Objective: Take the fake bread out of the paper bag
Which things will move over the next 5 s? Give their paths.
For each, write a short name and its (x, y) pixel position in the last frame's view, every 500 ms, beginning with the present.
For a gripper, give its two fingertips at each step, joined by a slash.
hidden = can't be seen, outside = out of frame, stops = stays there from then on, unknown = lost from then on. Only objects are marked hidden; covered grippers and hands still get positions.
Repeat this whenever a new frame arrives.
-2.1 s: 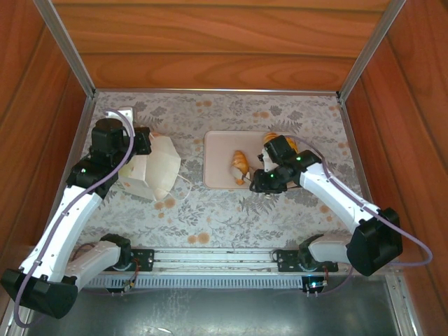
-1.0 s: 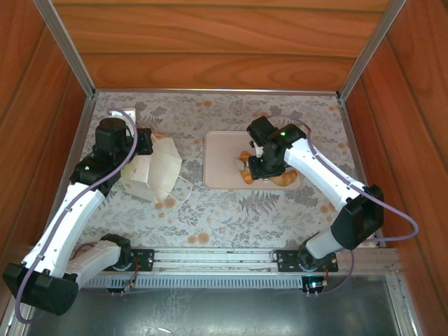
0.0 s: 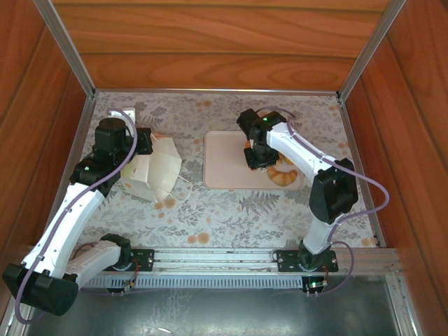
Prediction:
paper bag: (149, 169) (149, 169) (149, 169) (149, 168) (147, 168) (138, 171) (135, 172) (135, 172) (136, 172) stops
white-tipped metal tongs: (258, 158) (259, 157) (260, 156) (261, 154) (252, 156) (201, 174) (170, 180) (152, 181) (148, 181) stops
robot's left gripper: (149, 129)/(149, 129) (149, 129)/(149, 129) (149, 129)/(149, 129) (149, 129)/(149, 129) (145, 129)/(146, 129) (139, 137)/(139, 137) (134, 135)/(134, 135) (137, 135)/(137, 135) (139, 134)/(139, 134) (147, 135)/(147, 135) (147, 134)/(147, 134)
robot's right gripper: (256, 167)/(266, 165) (258, 163)/(268, 161) (258, 163)/(270, 160) (259, 160)/(271, 157) (255, 157)/(266, 154) (218, 182)/(223, 174) (185, 202)/(188, 192) (166, 196)/(172, 187) (159, 193)/(169, 188) (150, 190)/(159, 191) (148, 190)/(153, 191)

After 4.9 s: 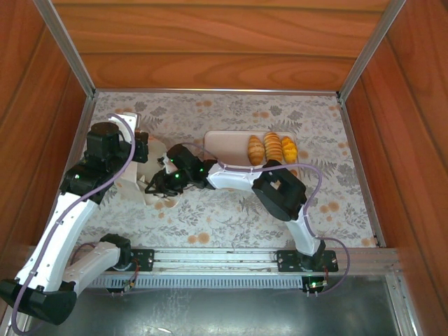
orange-brown triangular pastry: hidden (139, 167) (151, 164) (144, 172) (139, 179) (139, 180) (141, 180) (145, 178) (150, 172) (148, 172) (157, 172)
white-tipped metal tongs: (145, 181) (158, 167) (172, 170) (166, 181) (161, 188) (158, 185) (154, 185) (159, 184) (168, 181) (166, 181) (177, 181)
robot's right gripper: (147, 191)/(154, 193) (164, 178)/(168, 178) (178, 182)/(185, 179) (175, 199)/(181, 193) (174, 203)/(179, 196) (170, 195)/(178, 189) (161, 195)/(170, 188) (170, 195)/(177, 189) (179, 188)/(187, 180) (177, 190)/(184, 183) (187, 190)/(193, 184)

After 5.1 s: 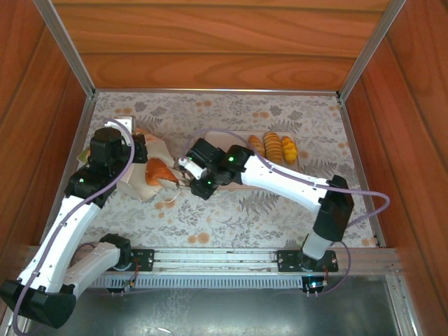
orange-brown triangular pastry: (159, 172) (192, 172) (221, 171) (241, 171) (247, 169) (248, 170) (250, 174) stops
white-tipped metal tongs: (180, 181) (215, 184) (241, 181) (258, 178) (263, 176) (260, 174) (263, 178) (263, 178) (260, 173) (240, 157) (203, 170)
robot's right gripper: (194, 193)/(199, 187) (230, 201)/(235, 194) (258, 186)/(264, 181) (271, 185)/(279, 177) (272, 182)/(280, 173) (265, 182)/(272, 176) (273, 185)/(279, 178) (270, 183)/(278, 174) (265, 179)/(273, 171) (254, 169)/(261, 164) (218, 184)/(222, 176)

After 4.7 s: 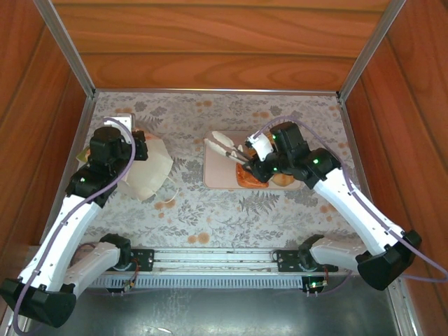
oval golden bread loaf: hidden hidden (142, 160) (143, 160) hidden hidden hidden hidden (155, 165) stops
white-tipped metal tongs: (231, 150) (185, 184) (150, 185) (147, 179) (140, 172) (141, 168) (138, 167) (145, 168) (160, 173) (164, 174) (165, 173)
robot's left gripper: (142, 132)/(142, 132) (150, 133)/(150, 133) (133, 140)/(133, 140) (138, 140)/(138, 140) (143, 137)/(143, 137) (145, 133)/(145, 133) (145, 133)/(145, 133) (144, 132)/(144, 132) (146, 134)/(146, 134) (148, 134)/(148, 134) (150, 135)/(150, 135)
robot's right gripper: (243, 168)/(249, 162) (202, 197)/(206, 189) (164, 199)/(168, 190) (169, 189)/(175, 179) (161, 184)/(169, 173) (164, 179)/(171, 168) (159, 176)/(166, 166) (163, 178)/(169, 170) (171, 183)/(178, 176) (177, 184)/(185, 176) (173, 183)/(181, 174)

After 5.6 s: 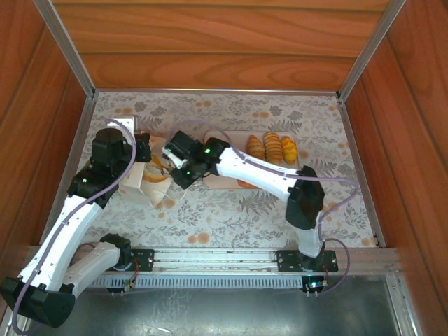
oval golden bread loaf: (155, 168) (161, 172) (182, 168) (207, 155) (218, 148) (221, 147) stops
white-tipped metal tongs: (168, 169) (179, 173) (204, 173) (228, 163) (238, 155) (241, 152) (244, 150) (246, 147) (243, 141) (239, 137) (239, 142)
robot's right gripper: (177, 180)/(184, 175) (189, 182)/(195, 178) (212, 185)/(218, 182) (235, 176)/(241, 174) (246, 165)/(252, 165) (247, 166)/(255, 164) (251, 161)/(258, 158) (253, 161)/(259, 157) (254, 153)/(263, 146) (241, 144)/(250, 138) (243, 154)/(249, 149)

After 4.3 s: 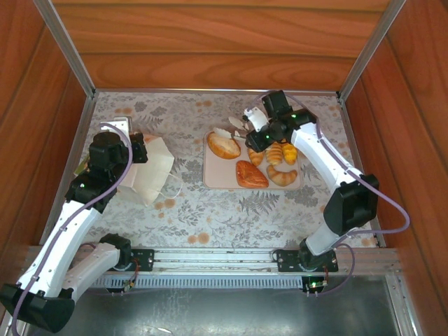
paper bag: (134, 168) (134, 168) (134, 168) (134, 168) (131, 170) (129, 172) (130, 173) (143, 167) (152, 160) stops
white-tipped metal tongs: (239, 134) (239, 140) (239, 142) (239, 132) (224, 146) (183, 174) (156, 186) (155, 181) (153, 179) (148, 177) (155, 177)
robot's left gripper: (141, 135)/(141, 135) (141, 134)/(141, 134) (141, 134)/(141, 134) (140, 134)/(140, 134) (134, 136)/(134, 136) (135, 140)/(135, 140) (141, 144)/(141, 144) (158, 130)/(158, 130) (168, 117)/(168, 117) (163, 117)/(163, 117) (146, 134)/(146, 134)
robot's right gripper: (247, 145)/(256, 139) (240, 152)/(248, 147) (247, 152)/(253, 146) (246, 141)/(254, 134) (233, 162)/(240, 157) (191, 199)/(195, 192) (166, 199)/(171, 193) (167, 195)/(172, 190) (163, 195)/(169, 191) (158, 194)/(164, 189) (165, 190)/(172, 185)

